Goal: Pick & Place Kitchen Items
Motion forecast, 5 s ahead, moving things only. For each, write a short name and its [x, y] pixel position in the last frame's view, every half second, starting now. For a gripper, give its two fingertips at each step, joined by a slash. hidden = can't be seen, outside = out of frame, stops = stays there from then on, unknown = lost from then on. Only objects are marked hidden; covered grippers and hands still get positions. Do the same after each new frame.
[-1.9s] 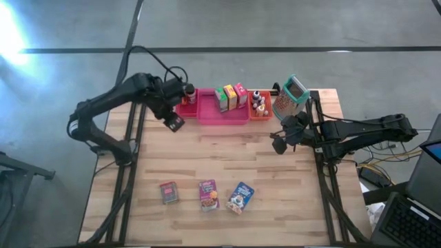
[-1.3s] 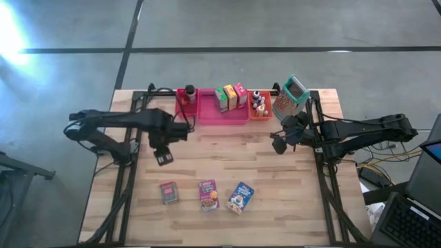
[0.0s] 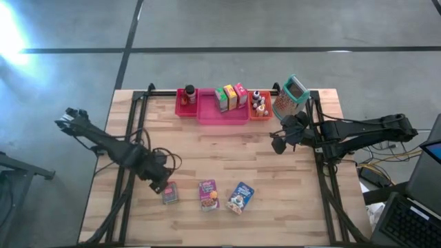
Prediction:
robot's left gripper: [149, 173]/[158, 183] [150, 174]/[163, 182] [164, 178]/[178, 182] [160, 176]/[175, 177] [158, 180]/[175, 180] [160, 186]/[177, 184] [158, 192]/[176, 189] [160, 190]/[177, 187] [159, 190]/[176, 187] [159, 188]/[175, 186] [159, 185]/[175, 183]

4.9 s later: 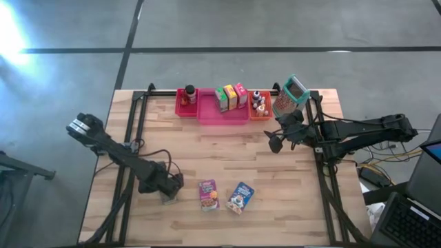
grey spice tin with red lid: [168, 193] hidden hidden [181, 175] [187, 167] [192, 157] [191, 149] [202, 145] [213, 141] [222, 138] [221, 136]
robot's left gripper: [159, 186]/[175, 183] [160, 185]/[174, 183] [170, 170]/[183, 172] [176, 165]/[189, 168] [187, 157]/[199, 165] [191, 144]/[204, 152] [186, 135]/[200, 145] [195, 129]/[208, 140] [215, 124]/[225, 139] [226, 123]/[234, 138] [220, 121]/[229, 135]
robot's right gripper: [264, 131]/[275, 120] [264, 131]/[275, 120] [264, 131]/[275, 120] [264, 131]/[275, 120] [264, 131]/[275, 120] [263, 131]/[274, 119] [257, 125]/[267, 115] [254, 126]/[263, 115] [250, 135]/[255, 123] [236, 141]/[242, 128] [232, 147]/[238, 130]

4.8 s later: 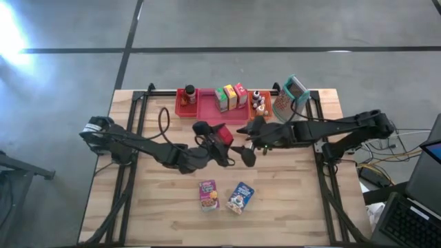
grey spice tin with red lid: [223, 138] [218, 132] [214, 128] [216, 128] [218, 128] stops
robot's left gripper: [225, 123]/[233, 138] [213, 118]/[225, 131] [208, 112]/[223, 120] [212, 113]/[227, 121] [214, 113]/[229, 123] [217, 113]/[231, 123] [217, 113]/[231, 124] [216, 112]/[231, 123] [215, 113]/[230, 124] [215, 113]/[230, 124] [219, 114]/[233, 126]
robot's right gripper: [231, 148]/[237, 133] [242, 145]/[249, 128] [231, 152]/[239, 137] [218, 147]/[226, 132] [217, 144]/[224, 132] [217, 144]/[222, 133] [215, 151]/[219, 140] [218, 142]/[226, 130] [217, 151]/[221, 140] [217, 148]/[221, 137] [216, 147]/[221, 133]

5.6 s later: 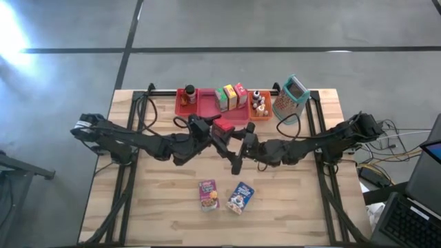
grey spice tin with red lid: [223, 130] [222, 130] [222, 132] [222, 127] [221, 124] [222, 126] [224, 142] [223, 164] [221, 176] stops
blue cereal box: [240, 198] [240, 198] [240, 198] [240, 198] [240, 198] [240, 198] [240, 198] [242, 201] [246, 205] stops
robot's left gripper: [222, 117]/[235, 129] [220, 117]/[232, 129] [222, 120]/[234, 132] [216, 114]/[230, 124] [214, 111]/[229, 121] [211, 109]/[226, 119] [203, 109]/[219, 122] [202, 146]/[208, 164] [205, 144]/[212, 161] [192, 140]/[201, 156] [187, 151]/[195, 167]
robot's right gripper: [216, 144]/[223, 130] [218, 140]/[224, 129] [216, 140]/[223, 128] [218, 131]/[226, 121] [218, 128]/[223, 121] [219, 130]/[224, 123] [218, 144]/[222, 135] [231, 183]/[229, 174] [234, 179]/[233, 171] [232, 169]/[233, 158] [239, 177]/[241, 166]

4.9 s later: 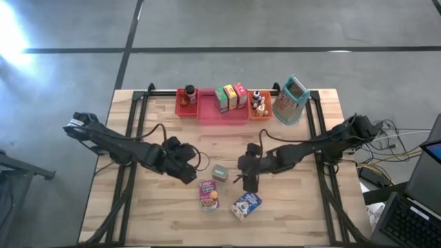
robot's right gripper: [237, 175]/[239, 163] [238, 176]/[241, 165] [235, 177]/[238, 166] [239, 176]/[241, 167] [235, 175]/[237, 167] [236, 177]/[239, 168] [231, 183]/[235, 170] [226, 187]/[230, 172] [220, 182]/[224, 169] [219, 179]/[223, 168] [222, 176]/[224, 168]

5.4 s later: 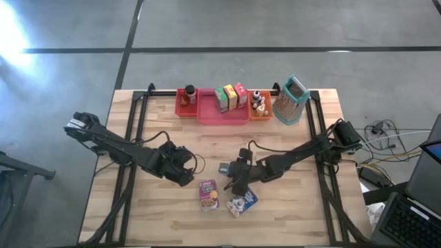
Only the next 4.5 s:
grey spice tin with red lid: [226, 170] hidden hidden hidden hidden [254, 172] stops
robot's right gripper: [227, 174]/[229, 167] [250, 174]/[251, 167] [252, 176]/[253, 169] [250, 178]/[252, 166] [261, 177]/[263, 165] [267, 180]/[270, 165] [263, 181]/[265, 166] [259, 180]/[261, 164] [255, 179]/[258, 165] [256, 181]/[256, 172]

